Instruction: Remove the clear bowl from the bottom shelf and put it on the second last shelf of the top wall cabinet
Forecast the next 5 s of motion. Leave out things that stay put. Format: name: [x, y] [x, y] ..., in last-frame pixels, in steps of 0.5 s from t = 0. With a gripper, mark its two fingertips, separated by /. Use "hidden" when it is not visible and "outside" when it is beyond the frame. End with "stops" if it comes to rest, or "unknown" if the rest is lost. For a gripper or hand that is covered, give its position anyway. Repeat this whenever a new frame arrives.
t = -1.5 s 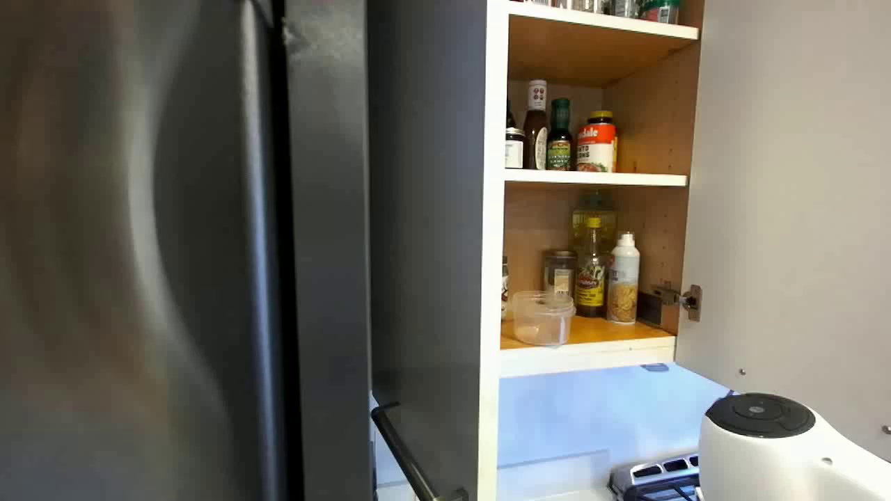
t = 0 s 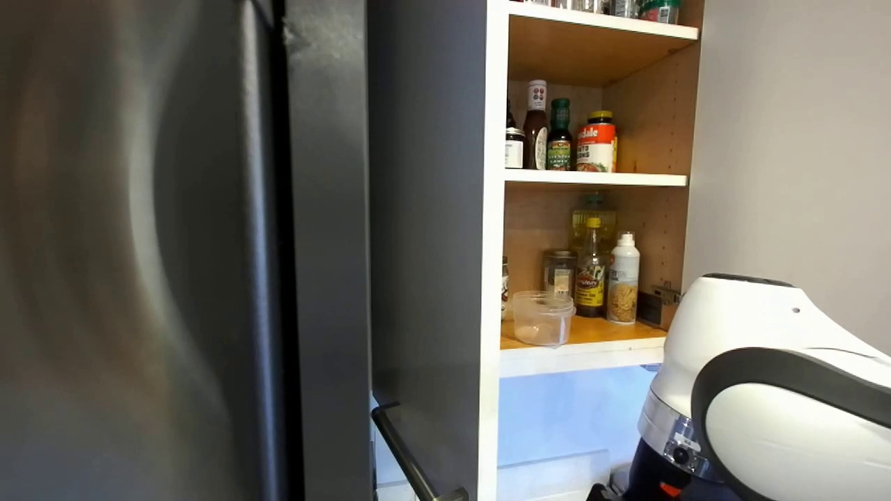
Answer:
gripper: outside outside [646, 417]/[586, 375] [638, 404]/[582, 359] [612, 359]/[566, 313] [587, 325]/[548, 282] stops

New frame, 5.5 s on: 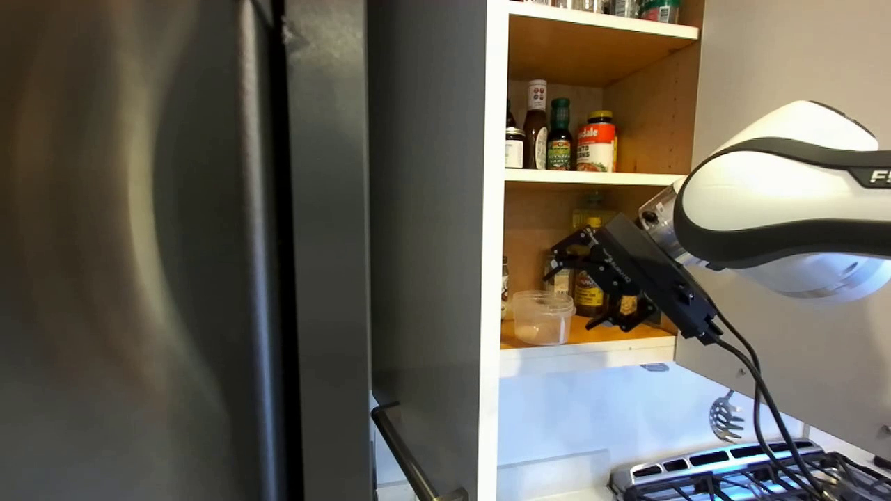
clear plastic bowl: [543, 317] [543, 317] [543, 317] [543, 317] [543, 317] [543, 317] [542, 317] [553, 302] [558, 285] [562, 273] [561, 253]
gripper: [586, 323]/[548, 280] [586, 323]/[548, 280] [586, 323]/[548, 279] [586, 323]/[548, 279] [593, 324]/[553, 284] [590, 321]/[549, 288] [583, 322]/[556, 303] [583, 318]/[578, 315] [584, 300]/[579, 296] [592, 292]/[587, 288] [583, 286]/[579, 282]

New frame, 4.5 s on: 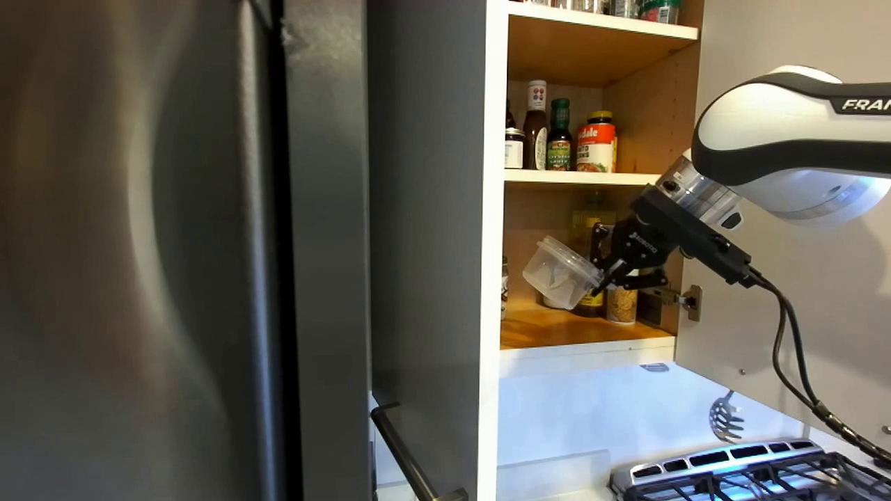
clear plastic bowl: [562, 274] [561, 254] [559, 234] [558, 216] [559, 199] [560, 183] [561, 144] [564, 105] [562, 98] [560, 103] [561, 112]
gripper: [591, 292]/[587, 288] [584, 288]/[580, 284] [589, 280]/[585, 276] [575, 236]/[572, 231] [574, 226]/[571, 221] [574, 217]/[571, 212] [572, 182]/[569, 177] [570, 144]/[569, 139] [568, 135]/[567, 129] [566, 135]/[565, 129] [571, 141]/[570, 135]

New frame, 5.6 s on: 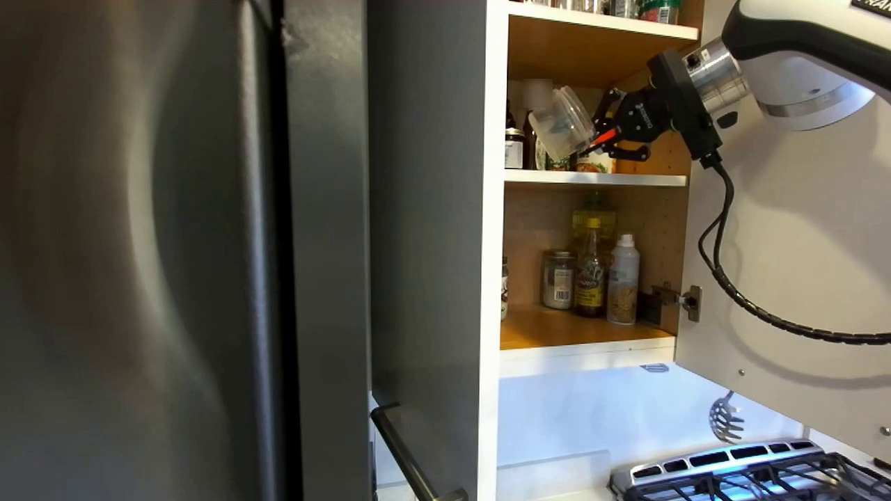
clear plastic bowl: [562, 122] [566, 132] [561, 143] [566, 145] stops
gripper: [579, 153]/[577, 148] [586, 157]/[584, 152] [596, 169]/[580, 144] [603, 168]/[578, 128] [612, 166]/[590, 123] [621, 148]/[607, 102] [635, 141]/[622, 94] [642, 136]/[628, 86] [653, 146]/[630, 96] [681, 143]/[656, 89] [696, 147]/[672, 89]

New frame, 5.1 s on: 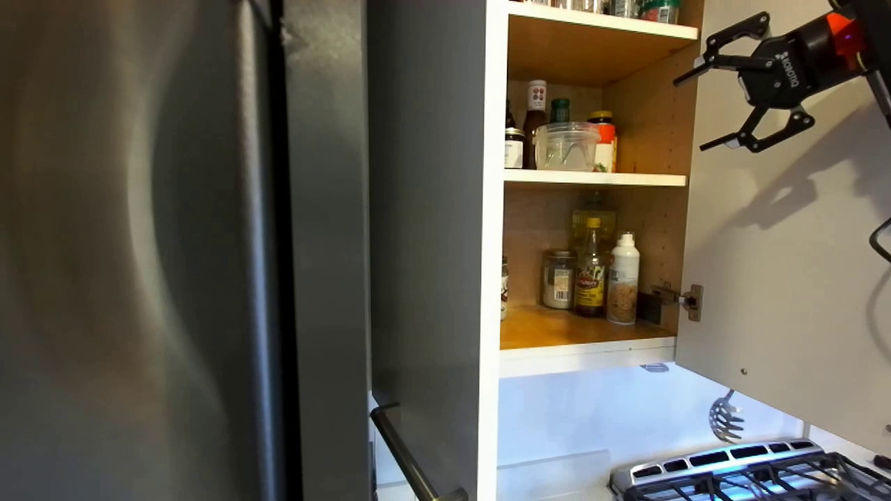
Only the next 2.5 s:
gripper: [700, 146]/[676, 87] [730, 153]/[706, 87] [757, 166]/[731, 94] [781, 182]/[753, 106] [810, 203]/[776, 122] [823, 209]/[787, 126]

